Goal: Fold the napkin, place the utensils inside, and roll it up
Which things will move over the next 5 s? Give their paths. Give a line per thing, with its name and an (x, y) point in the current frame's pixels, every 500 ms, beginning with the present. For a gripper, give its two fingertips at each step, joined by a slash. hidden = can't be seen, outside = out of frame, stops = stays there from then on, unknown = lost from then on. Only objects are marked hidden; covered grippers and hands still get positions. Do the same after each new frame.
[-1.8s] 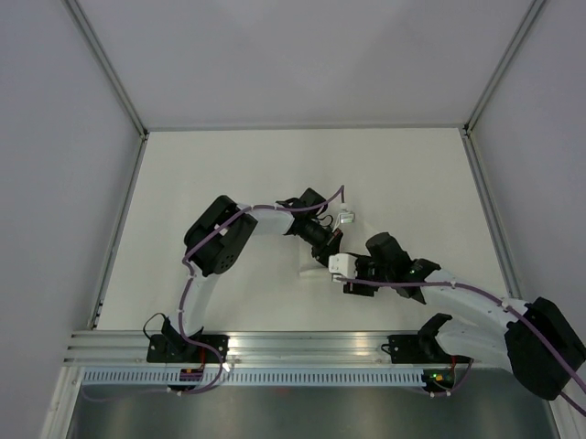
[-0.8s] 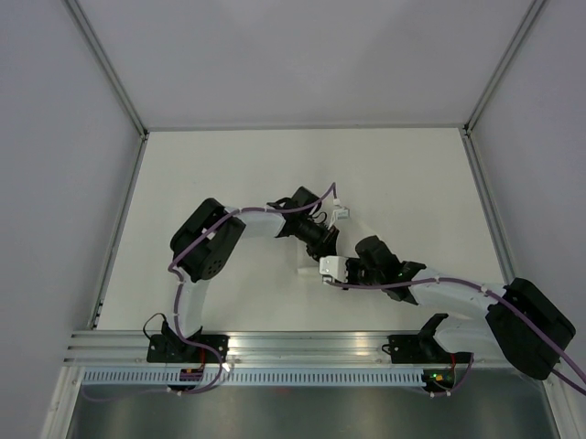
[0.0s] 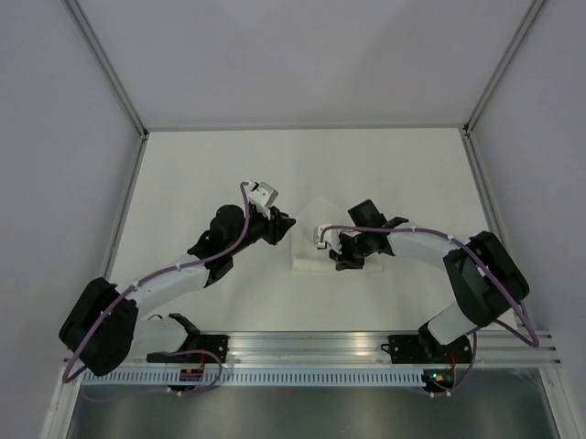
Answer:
white cloth napkin: (331, 241) (331, 239) (331, 240) (331, 241) (336, 239) (341, 241) (342, 243) (339, 250) (336, 256) stops
robot's left gripper: (290, 215)/(295, 219) (309, 241)/(316, 250) (323, 258)/(327, 272) (330, 264)/(330, 264) (336, 264)/(336, 264) (340, 264)/(340, 264) (339, 262)/(339, 262) (339, 273)/(339, 273) (335, 278)/(335, 278) (332, 271)/(333, 273) (319, 235)/(322, 240)
robot's right gripper: (337, 267)/(337, 266) (333, 263)/(333, 262) (333, 265)/(333, 264) (334, 267)/(334, 266) (339, 270)/(340, 259) (357, 230)/(366, 218) (375, 244)/(384, 224) (360, 284)/(362, 259) (352, 285)/(352, 272) (350, 281)/(350, 276) (347, 278)/(346, 274)

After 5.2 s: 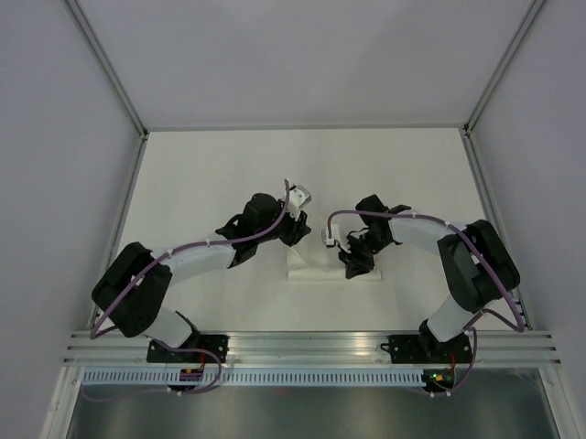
robot's left gripper: (304, 223)/(310, 229) (308, 234)/(314, 242) (322, 267)/(326, 284) (332, 265)/(335, 277) (339, 273)/(339, 274) (340, 269)/(340, 270) (345, 267)/(345, 267) (345, 270)/(345, 270) (343, 273)/(343, 274) (338, 264)/(340, 267) (310, 234)/(315, 240)
robot's right gripper: (346, 276)/(346, 273) (344, 275)/(344, 273) (344, 278)/(344, 276) (344, 278)/(344, 277) (346, 280)/(347, 274) (354, 236)/(361, 224) (369, 246)/(377, 227) (353, 286)/(356, 262) (350, 278)/(351, 271) stops

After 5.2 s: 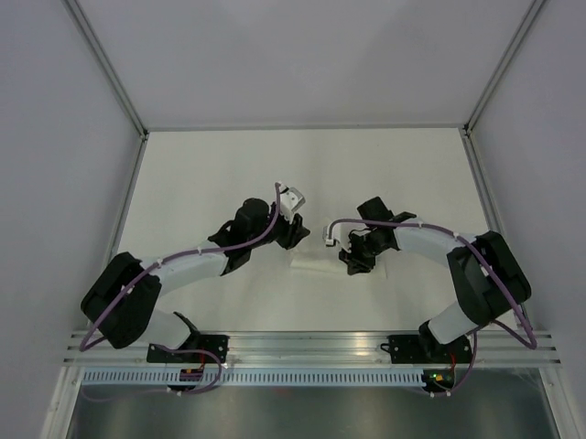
robot's left gripper: (303, 224)/(310, 231) (320, 243)/(327, 257) (335, 253)/(338, 271) (341, 263)/(342, 263) (345, 261)/(345, 261) (345, 258)/(345, 258) (348, 257)/(348, 257) (350, 260)/(350, 260) (347, 262)/(348, 263) (336, 256)/(340, 260) (312, 234)/(317, 239)
robot's right gripper: (349, 272)/(349, 265) (346, 267)/(347, 264) (346, 267)/(347, 265) (347, 266)/(347, 264) (350, 267)/(353, 254) (371, 229)/(381, 212) (369, 257)/(377, 233) (355, 277)/(358, 252) (352, 269)/(353, 261) stops

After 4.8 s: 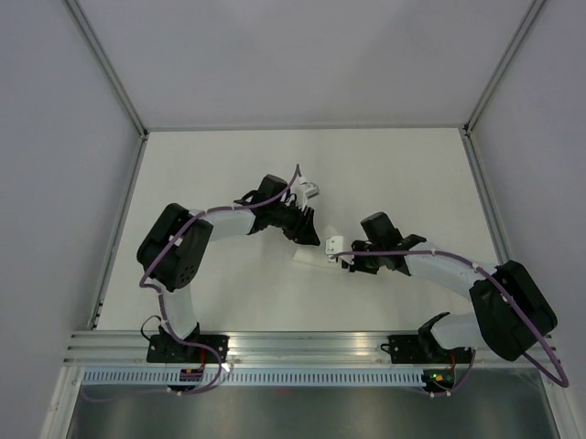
robot's left gripper: (315, 239)/(320, 243) (311, 239)/(320, 250) (328, 242)/(335, 263) (338, 246)/(341, 263) (346, 260)/(346, 260) (351, 262)/(351, 262) (350, 259)/(350, 259) (348, 263)/(348, 263) (344, 266)/(346, 267) (337, 256)/(340, 261) (309, 227)/(314, 235)
robot's right gripper: (352, 267)/(352, 262) (351, 262)/(351, 258) (350, 262)/(350, 260) (350, 263)/(350, 260) (352, 267)/(353, 258) (367, 223)/(376, 209) (375, 248)/(385, 227) (356, 274)/(361, 249) (355, 270)/(356, 262) (354, 268)/(355, 260) (353, 265)/(353, 259)

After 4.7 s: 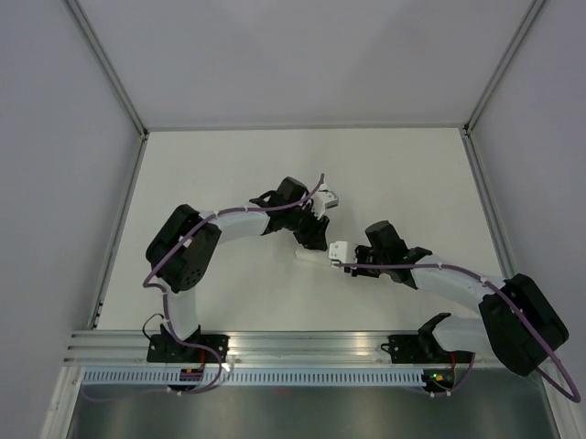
robot's left gripper: (322, 241)/(326, 248) (299, 224)/(307, 232) (323, 241)/(331, 255) (339, 241)/(342, 257) (345, 250)/(346, 260) (349, 258)/(349, 258) (349, 255)/(349, 255) (349, 253)/(349, 253) (348, 255)/(348, 255) (344, 261)/(344, 261) (340, 256)/(343, 259)
robot's right gripper: (354, 267)/(355, 261) (354, 261)/(354, 256) (353, 256)/(353, 253) (353, 258)/(353, 256) (353, 259)/(353, 257) (352, 257)/(355, 244) (367, 218)/(379, 203) (372, 240)/(383, 220) (358, 269)/(362, 245) (350, 263)/(351, 253) (350, 262)/(350, 252)

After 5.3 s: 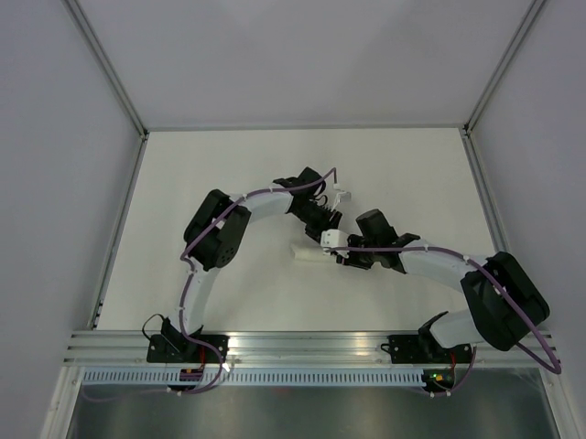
white cloth napkin: (339, 255) (337, 253) (335, 249) (332, 244) (328, 238) (324, 235) (319, 227) (313, 218) stops
robot's left gripper: (331, 249)/(336, 252) (298, 219)/(307, 221) (295, 251)/(304, 250) (306, 241)/(316, 238) (310, 228)/(320, 225) (298, 222)/(309, 218) (297, 217)/(308, 213) (298, 202)/(309, 201) (302, 201)/(313, 201) (303, 200)/(316, 201) (304, 189)/(318, 190)
robot's right gripper: (349, 261)/(350, 252) (347, 260)/(349, 252) (339, 255)/(341, 247) (333, 248)/(335, 243) (327, 246)/(330, 243) (320, 241)/(323, 240) (312, 231)/(314, 232) (308, 219)/(315, 220) (316, 213)/(326, 214) (322, 206)/(332, 205) (334, 201)/(345, 199)

